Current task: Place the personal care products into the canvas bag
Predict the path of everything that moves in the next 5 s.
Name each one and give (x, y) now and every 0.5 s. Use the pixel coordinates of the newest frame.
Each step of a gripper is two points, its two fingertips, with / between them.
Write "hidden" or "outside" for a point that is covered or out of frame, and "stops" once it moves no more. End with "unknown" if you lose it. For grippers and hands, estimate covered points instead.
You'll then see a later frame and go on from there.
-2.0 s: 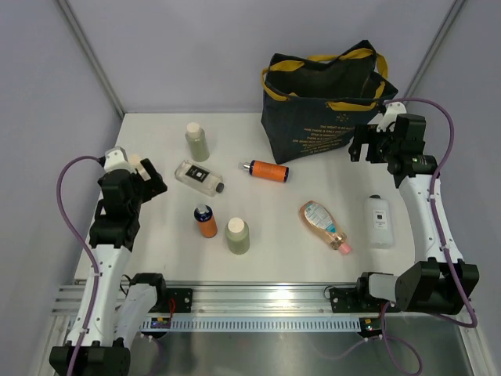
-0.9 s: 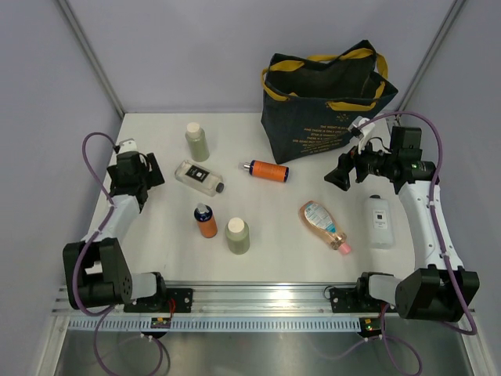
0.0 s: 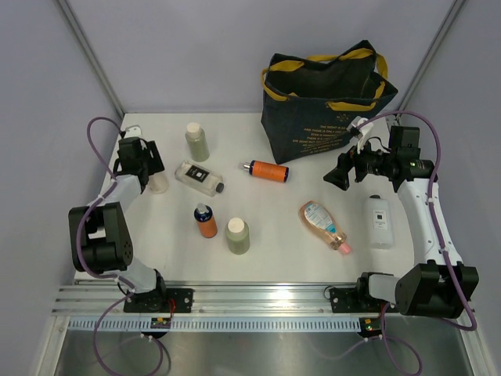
dark canvas bag with yellow handles: (324, 102) (324, 102) (324, 102) (326, 103) (325, 103) (321, 103) (321, 102) (319, 102) (314, 102) stops
cream round bottle: (153, 174) (180, 157) (227, 122) (267, 63) (288, 64) (290, 81) (297, 98) (297, 101) hidden hidden hidden
robot's left gripper: (140, 168)/(158, 162) (167, 158)/(174, 143) (221, 124)/(222, 106) (260, 55)/(260, 35) (272, 66)/(280, 49) (276, 71)/(295, 66) (287, 86)/(306, 88) (285, 79)/(308, 81) (273, 66)/(299, 66) (208, 45)/(241, 47) (172, 160)/(201, 160)
robot's right gripper: (325, 177)/(340, 161) (323, 178)/(338, 164) (322, 180)/(336, 166) (321, 182)/(336, 168) (321, 182)/(336, 167) (321, 184)/(335, 169) (321, 184)/(335, 169) (321, 185)/(335, 169) (321, 195)/(335, 178) (313, 230)/(328, 212) (315, 234)/(331, 216)

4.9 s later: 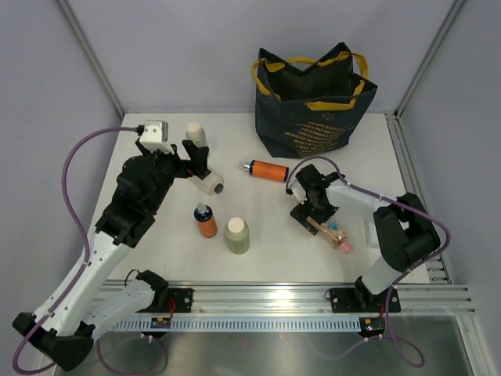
peach bottle with pink cap: (325, 226) (326, 227) (329, 220) (331, 216) (327, 215) (323, 215) (319, 212) (322, 203) (331, 186) (339, 158) (346, 117)
robot's left gripper: (177, 145)/(207, 146) (177, 173)/(202, 168) (261, 191)/(283, 191) (292, 220)/(317, 223) (305, 218)/(330, 222) (306, 218)/(331, 223) (287, 210)/(310, 217) (275, 195)/(299, 199) (260, 170)/(285, 173) (270, 183)/(293, 185) (269, 178)/(292, 180)
robot's right gripper: (315, 233)/(331, 214) (315, 235)/(331, 219) (317, 223)/(333, 219) (318, 217)/(332, 217) (315, 215)/(325, 216) (312, 214)/(322, 216) (310, 212)/(319, 216) (316, 205)/(320, 210) (327, 187)/(328, 187) (330, 172)/(331, 170) (339, 123)/(340, 118)

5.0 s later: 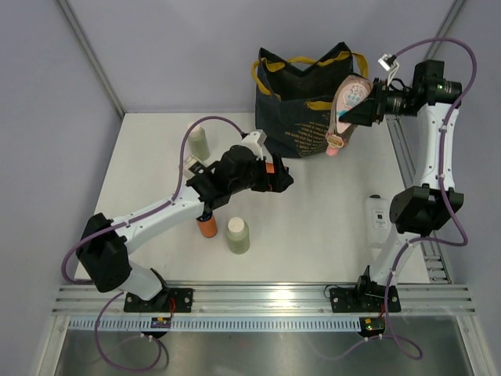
dark canvas bag with yellow handles: (312, 102) (312, 102) (312, 102) (310, 106) (309, 107) (305, 110) (308, 110) stops
peach bottle with pink cap: (347, 112) (343, 62) (346, 44) (314, 80) (300, 94) (281, 111) hidden hidden hidden hidden hidden
white flat bottle with black cap: (379, 222) (379, 222) (379, 222) (379, 222) (379, 222) (379, 222) (379, 222) (379, 222) (379, 222) (379, 222) (371, 213)
robot's left gripper: (268, 178)/(292, 180) (268, 178)/(292, 180) (262, 180)/(286, 181) (252, 178)/(276, 178) (236, 185)/(260, 186) (227, 184)/(252, 185) (214, 183)/(240, 189) (200, 183)/(227, 189) (195, 192)/(222, 198) (198, 192)/(225, 198) (211, 188)/(237, 194)
robot's right gripper: (339, 118)/(341, 114) (336, 60)/(334, 65) (341, 38)/(340, 45) (303, 93)/(313, 90) (299, 115)/(309, 104) (299, 140)/(308, 117) (341, 105)/(366, 88) (384, 164)/(412, 165) (373, 206)/(398, 212) (363, 216)/(388, 218) (358, 205)/(376, 211)

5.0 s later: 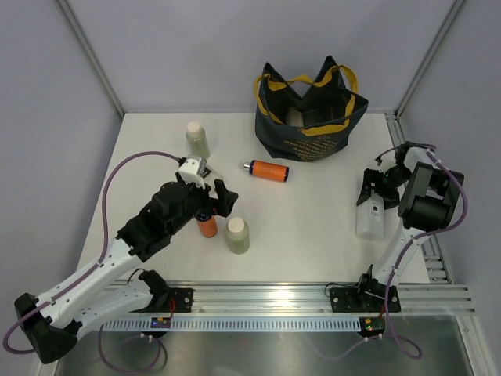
white flat bottle with black cap: (371, 213) (354, 206) (351, 194) (353, 181) (364, 155) (342, 118) (332, 68) (308, 123) (319, 123) hidden hidden
robot's left gripper: (211, 188)/(237, 194) (250, 181)/(271, 184) (286, 189)/(306, 192) (292, 189)/(311, 193) (288, 188)/(309, 194) (287, 187)/(307, 193) (278, 182)/(300, 188) (231, 182)/(259, 185) (216, 213)/(244, 220) (217, 215)/(244, 225) (224, 224)/(251, 233)
robot's right gripper: (358, 205)/(376, 211) (345, 192)/(351, 204) (343, 185)/(344, 193) (349, 170)/(351, 173) (358, 146)/(363, 144) (338, 110)/(340, 107) (329, 52)/(332, 54) (293, 118)/(310, 108) (307, 119)/(327, 105) (319, 100)/(343, 82) (304, 155)/(315, 127)

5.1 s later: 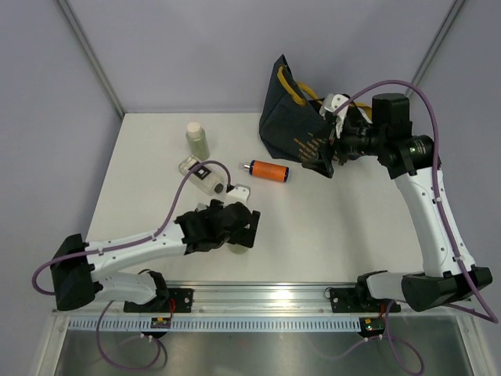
dark canvas bag with yellow handles: (315, 118) (315, 118) (315, 118) (315, 119) (315, 120) (315, 121) (315, 118) (300, 113) stops
white flat bottle with black cap: hidden hidden hidden hidden hidden (339, 139) hidden hidden (312, 133) hidden (312, 133)
green bottle with cream cap: (237, 236) (247, 233) (270, 211) (294, 172) (314, 144) (333, 115) (325, 106) hidden (301, 113) stops
robot's left gripper: (225, 226)/(252, 234) (235, 226)/(255, 231) (259, 214)/(272, 211) (293, 150)/(299, 143) (318, 93)/(326, 82) (321, 110)/(335, 103) (306, 101)/(326, 99) (280, 93)/(303, 87) (278, 76)/(302, 72) (180, 99)/(210, 99) (148, 181)/(176, 177)
robot's right gripper: (303, 163)/(313, 136) (308, 173)/(318, 154) (310, 196)/(319, 183) (340, 166)/(354, 156) (359, 152)/(374, 148) (363, 150)/(379, 147) (363, 151)/(379, 147) (361, 157)/(378, 152) (332, 172)/(346, 153) (275, 189)/(281, 166) (263, 180)/(271, 159)

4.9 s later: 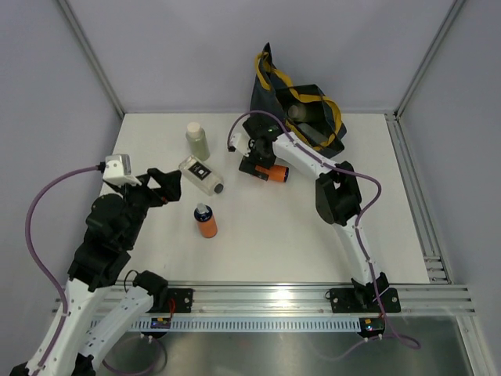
orange pump bottle: (267, 171) (265, 175) (268, 189) (268, 202) (262, 197) (273, 139) (310, 90) (299, 110) hidden hidden (328, 122)
robot's left gripper: (150, 174)/(179, 170) (148, 202)/(175, 194) (155, 210)/(180, 201) (168, 219)/(189, 208) (168, 219)/(189, 208) (169, 219)/(190, 209) (168, 219)/(190, 209) (175, 219)/(197, 211) (184, 216)/(205, 213) (186, 218)/(209, 215) (189, 218)/(215, 218)
robot's right gripper: (263, 178)/(271, 157) (264, 187)/(270, 172) (265, 197)/(272, 187) (263, 209)/(270, 208) (255, 204)/(260, 207) (253, 153)/(254, 151) (301, 95)/(310, 92) (290, 122)/(301, 112) (311, 91)/(324, 79) (309, 99)/(330, 83) (309, 108)/(328, 91)

